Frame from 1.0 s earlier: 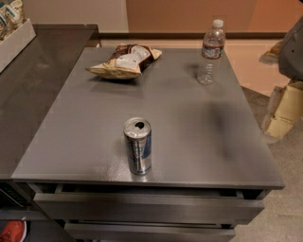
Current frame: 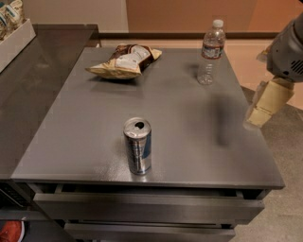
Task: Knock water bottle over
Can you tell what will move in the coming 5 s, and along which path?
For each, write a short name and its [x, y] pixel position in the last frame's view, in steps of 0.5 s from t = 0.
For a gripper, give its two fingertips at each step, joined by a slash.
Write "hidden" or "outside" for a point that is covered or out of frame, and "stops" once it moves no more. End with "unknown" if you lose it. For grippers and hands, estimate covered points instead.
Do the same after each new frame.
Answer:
clear plastic water bottle: [211, 53] [211, 53] [211, 53] [211, 53] [211, 53] [211, 53] [211, 53] [211, 53] [211, 53] [209, 52] [206, 51]
robot gripper: [249, 126]/[259, 57] [243, 111]/[264, 52] [236, 94]/[268, 47] [232, 85]/[265, 43] [225, 77]/[258, 40] [215, 68]/[248, 37] [206, 61]/[237, 35] [201, 57]/[228, 35] [198, 51]/[213, 41] [197, 50]/[211, 39] [193, 53]/[203, 39]

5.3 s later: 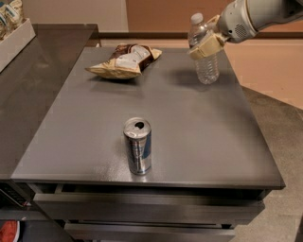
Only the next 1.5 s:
clear plastic water bottle: [203, 50] [197, 63] [190, 78] [187, 86]
robot gripper: [190, 54]/[198, 38] [184, 71]/[189, 51] [179, 89]/[180, 67] [178, 99]/[178, 78]

